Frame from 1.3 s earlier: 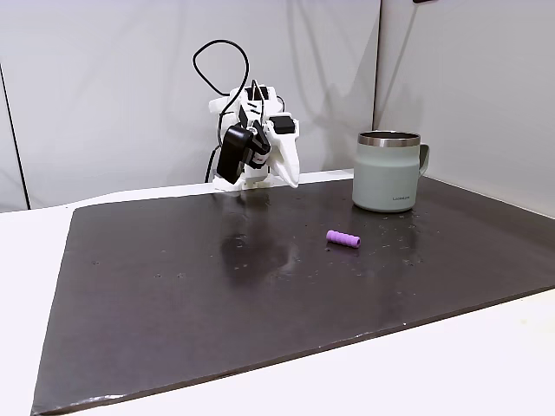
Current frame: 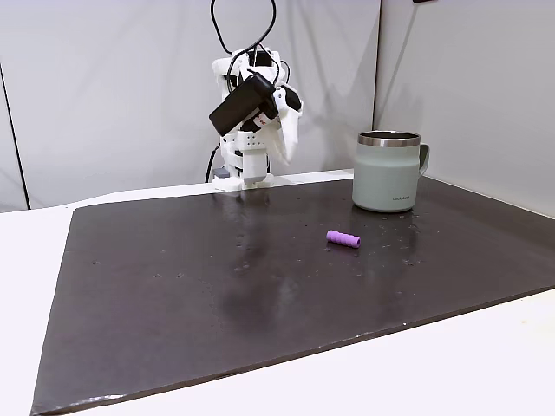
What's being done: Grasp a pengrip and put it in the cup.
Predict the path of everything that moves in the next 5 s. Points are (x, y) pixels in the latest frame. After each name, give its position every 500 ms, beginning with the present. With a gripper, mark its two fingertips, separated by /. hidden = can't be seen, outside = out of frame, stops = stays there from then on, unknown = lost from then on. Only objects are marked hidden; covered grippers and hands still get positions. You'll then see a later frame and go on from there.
purple pen grip: (343, 239) (343, 239) (344, 239) (345, 239) (344, 239) (340, 240) (333, 193) (334, 140) (366, 116) (383, 108) hidden
white robot gripper: (287, 165)/(290, 162) (298, 200)/(301, 197) (308, 223)/(315, 219) (318, 225)/(332, 221) (327, 230)/(345, 224) (336, 246)/(346, 237) (331, 201)/(340, 193) (331, 147)/(342, 140) (362, 123)/(373, 118) (379, 116)/(390, 110) (381, 114)/(414, 103)

